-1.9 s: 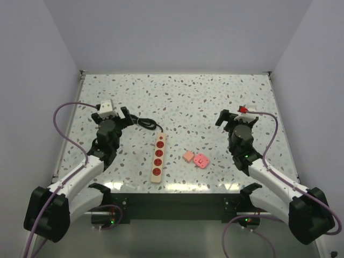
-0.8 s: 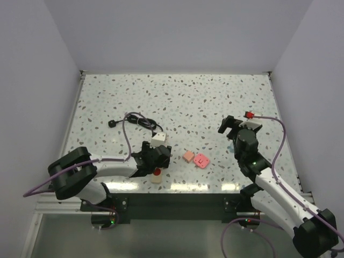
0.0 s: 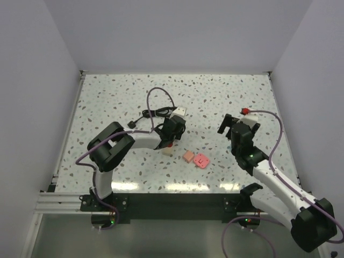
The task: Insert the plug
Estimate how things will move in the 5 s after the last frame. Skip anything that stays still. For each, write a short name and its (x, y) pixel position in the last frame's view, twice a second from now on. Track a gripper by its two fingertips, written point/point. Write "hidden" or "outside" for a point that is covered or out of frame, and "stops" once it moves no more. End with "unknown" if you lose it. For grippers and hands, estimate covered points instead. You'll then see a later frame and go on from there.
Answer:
beige power strip with red sockets: (172, 133) (173, 126) stops
teal plug: hidden hidden hidden hidden (182, 114) (175, 119) (170, 122) (170, 122) (171, 127) (172, 130) (173, 132)
robot's left gripper: (170, 128)/(178, 130) (167, 119)/(182, 124) (163, 114)/(180, 120) (163, 117)/(179, 124) (165, 124)/(177, 139) (170, 123)/(180, 139) (172, 124)/(174, 128) (171, 124)/(179, 138) (173, 125)/(177, 138) (176, 129)/(176, 138) (176, 131)/(176, 137)
robot's right gripper: (224, 122)/(243, 127) (228, 135)/(247, 139) (221, 145)/(237, 146) (224, 143)/(229, 143) (195, 115)/(198, 114) (174, 122)/(176, 120) (172, 123)/(173, 121) (172, 124)/(173, 122) (174, 128)/(175, 125) (175, 135)/(175, 131) (176, 136)/(176, 132)

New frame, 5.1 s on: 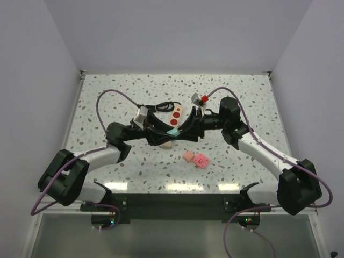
teal plug: (173, 132) (172, 128) (175, 120) (175, 117) (175, 117) (173, 115) (172, 115) (176, 114) (181, 113) (170, 122) (168, 125)
robot's left gripper: (176, 131)/(176, 137) (175, 126)/(176, 131) (175, 118)/(177, 121) (175, 116)/(177, 118) (175, 116)/(177, 118) (174, 115)/(176, 116) (173, 114)/(175, 116) (166, 112)/(173, 120) (158, 122)/(165, 136) (169, 126)/(175, 142) (167, 121)/(173, 137)
robot's right gripper: (176, 137)/(176, 131) (178, 132)/(182, 119) (177, 136)/(184, 120) (174, 131)/(185, 117) (171, 129)/(181, 118) (171, 122)/(179, 115) (171, 121)/(177, 115) (171, 122)/(178, 116) (178, 119)/(183, 115) (170, 127)/(172, 122) (169, 130)/(171, 126)

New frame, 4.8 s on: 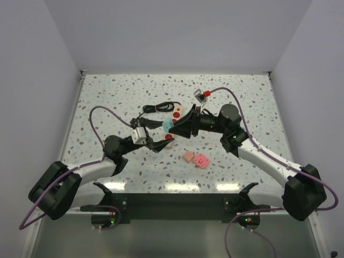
robot's left gripper: (168, 123)/(174, 138) (169, 120)/(175, 135) (170, 120)/(174, 133) (170, 123)/(174, 135) (171, 134)/(174, 144) (169, 125)/(174, 133) (169, 123)/(175, 131) (165, 121)/(173, 131) (163, 133)/(172, 142) (166, 133)/(175, 141) (165, 139)/(174, 146)
robot's right gripper: (169, 130)/(171, 126) (169, 131)/(170, 126) (168, 132)/(169, 128) (168, 133)/(169, 129) (167, 131)/(174, 126) (168, 129)/(177, 123) (166, 127)/(171, 123) (168, 121)/(172, 118) (176, 113)/(181, 111) (180, 112)/(185, 110) (181, 112)/(186, 111)

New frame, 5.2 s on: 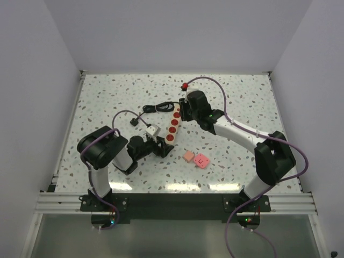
beige power strip with red sockets: (173, 126) (182, 128) stops
robot's left gripper: (165, 139)/(174, 146) (177, 143)/(185, 150) (174, 143)/(183, 150) (159, 133)/(169, 139) (157, 133)/(168, 139) (156, 133)/(167, 139) (155, 132)/(166, 138) stops

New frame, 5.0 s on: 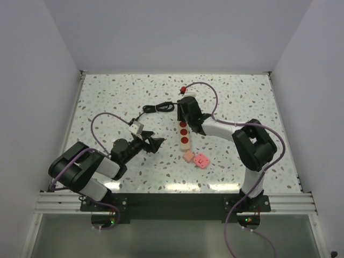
small peach plug: (188, 156) (188, 156) (188, 156) (188, 156) (188, 156) (188, 156) (188, 156) (188, 156) (188, 157) (189, 157) (182, 149)
robot's left gripper: (153, 132)/(164, 138) (154, 132)/(164, 139) (153, 134)/(163, 140) (153, 134)/(163, 141) (153, 134)/(163, 140) (152, 129)/(162, 136) (151, 130)/(161, 136) (167, 143)/(177, 153) (181, 152)/(191, 162) (186, 154)/(192, 160) (179, 147)/(185, 153)
robot's right gripper: (180, 114)/(185, 114) (180, 115)/(184, 114) (180, 116)/(185, 115) (179, 117)/(183, 116) (179, 117)/(184, 116) (179, 116)/(183, 115) (178, 131)/(191, 128) (180, 113)/(197, 109) (190, 119)/(208, 116) (192, 120)/(210, 117) (190, 125)/(207, 120)

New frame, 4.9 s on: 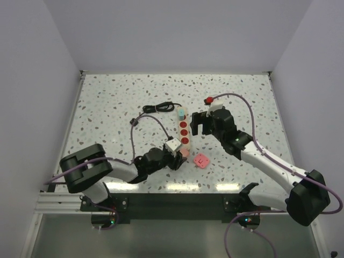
small peach plug: (184, 154) (180, 148) (177, 147) hidden hidden hidden (174, 135) (172, 132) stops
robot's left gripper: (180, 151)/(186, 157) (173, 146)/(178, 153) (173, 143)/(177, 150) (170, 142)/(175, 149) (168, 140)/(173, 148) (164, 132)/(174, 143) (159, 129)/(173, 140) (163, 133)/(176, 139) (161, 135)/(173, 139) (160, 136)/(172, 139) (162, 132)/(174, 135)
robot's right gripper: (191, 124)/(208, 119) (179, 136)/(192, 127) (174, 144)/(185, 134) (168, 146)/(179, 136) (167, 146)/(174, 137) (168, 139)/(175, 133) (171, 132)/(180, 128) (169, 130)/(177, 127) stops

